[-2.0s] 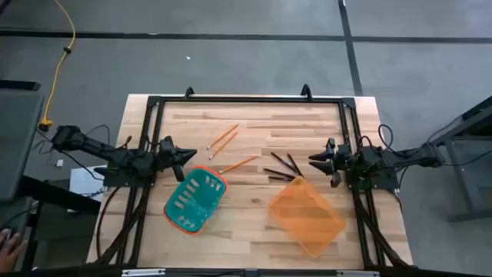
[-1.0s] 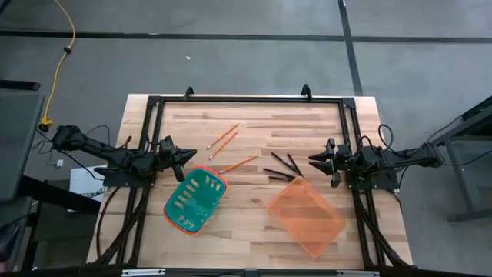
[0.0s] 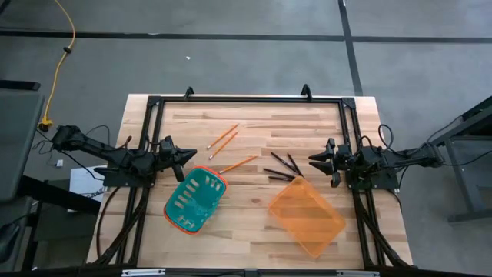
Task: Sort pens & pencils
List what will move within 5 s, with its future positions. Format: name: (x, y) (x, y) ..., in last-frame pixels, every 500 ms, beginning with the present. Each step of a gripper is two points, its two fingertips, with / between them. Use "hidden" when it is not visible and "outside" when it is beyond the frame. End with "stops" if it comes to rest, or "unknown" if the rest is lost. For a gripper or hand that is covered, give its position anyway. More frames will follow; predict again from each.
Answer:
robot's left gripper: (197, 151)/(197, 151) (198, 154)/(198, 154) (197, 156)/(197, 156) (201, 152)/(201, 152) (212, 162)/(212, 162) (221, 151)/(221, 151) (230, 152)/(232, 157) (237, 160)/(238, 165) (240, 161)/(241, 166) stops

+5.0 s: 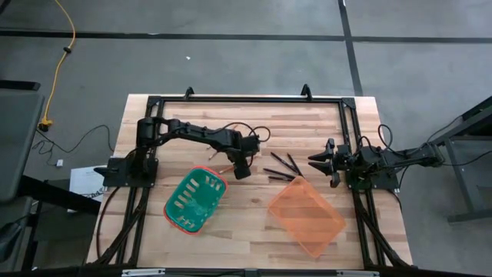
orange pencil: (238, 165) (238, 162) (239, 161) (242, 154) (235, 151) hidden (203, 192) stops
robot's left gripper: (241, 159)/(242, 164) (240, 161)/(240, 162) (242, 160)/(242, 161) (249, 154)/(249, 154) (238, 151)/(238, 151) (218, 151)/(218, 151) (201, 162)/(201, 162) (199, 182)/(199, 182) (217, 182)/(216, 190) (225, 183)/(225, 189) (208, 184)/(207, 188)

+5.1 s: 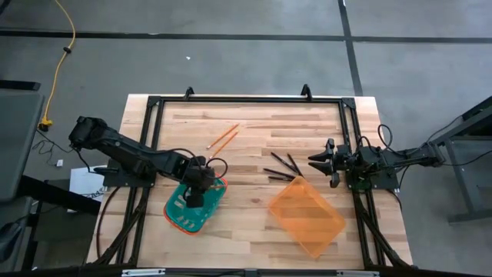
orange pencil: (205, 189) (204, 191) (204, 192) (204, 192) (205, 190) (200, 197) (198, 201) (200, 203) (205, 203) (203, 208) (201, 212)
robot's left gripper: (207, 185)/(207, 189) (213, 188)/(213, 193) (217, 188)/(217, 193) (217, 189)/(217, 190) (217, 186)/(217, 187) (209, 188)/(209, 189) (204, 194)/(204, 195) (201, 194)/(203, 200) (200, 175)/(202, 181) (205, 157)/(207, 161) (217, 147)/(220, 153)

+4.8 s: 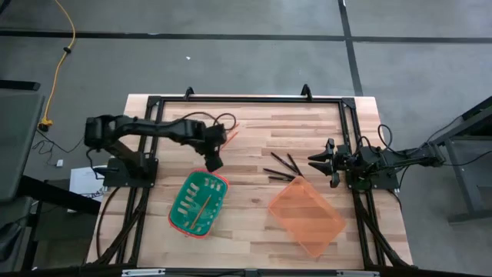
orange pencil: (224, 145) (224, 145) (224, 145) (224, 145) (224, 145) (224, 144) (224, 144) (221, 147) (218, 149) (209, 182) (204, 195)
robot's left gripper: (213, 151)/(216, 156) (223, 139)/(226, 145) (223, 140)/(226, 145) (224, 140)/(227, 146) (224, 142)/(227, 147) (226, 146)/(227, 147) (229, 145)/(229, 145) (227, 141)/(227, 142) (219, 149)/(219, 149) (214, 178)/(214, 178) (208, 190)/(208, 190)

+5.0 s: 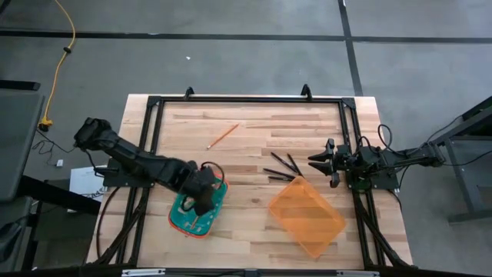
orange pencil: (204, 195) (201, 201) (198, 206) (197, 209) stops
robot's left gripper: (208, 190)/(208, 190) (203, 199)/(203, 199) (198, 199)/(198, 199) (195, 199)/(197, 204) (206, 177)/(208, 181) (214, 152)/(216, 155) (213, 142)/(216, 147) (213, 137)/(217, 146) (215, 140)/(218, 145) (214, 143)/(216, 146) (219, 146)/(220, 147)

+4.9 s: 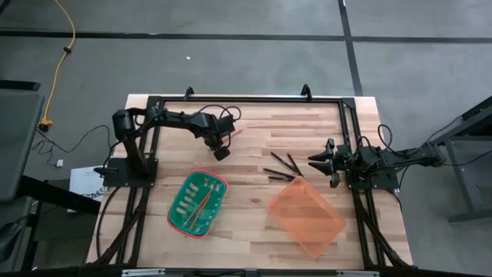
orange pencil: (226, 140) (240, 145) (239, 155) (217, 175) (198, 190) (197, 196) (199, 202) (202, 203) (199, 205) stops
robot's left gripper: (217, 146)/(217, 147) (226, 146)/(227, 146) (231, 159)/(231, 159) (204, 178)/(204, 178) (183, 202)/(183, 202) (185, 202)/(186, 202) (189, 210)/(189, 211) (184, 211)/(185, 211) (184, 201)/(187, 210) (205, 184)/(206, 189) (208, 161)/(208, 162)

